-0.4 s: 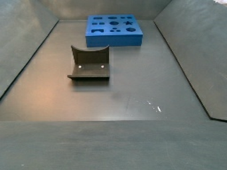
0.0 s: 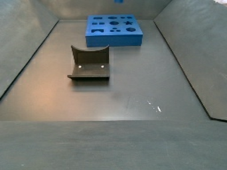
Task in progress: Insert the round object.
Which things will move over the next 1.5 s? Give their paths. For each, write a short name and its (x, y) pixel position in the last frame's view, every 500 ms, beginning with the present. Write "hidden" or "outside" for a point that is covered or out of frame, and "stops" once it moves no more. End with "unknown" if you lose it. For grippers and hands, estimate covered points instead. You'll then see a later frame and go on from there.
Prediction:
blue round peg: (119, 1) (117, 8) (116, 12) (114, 13)

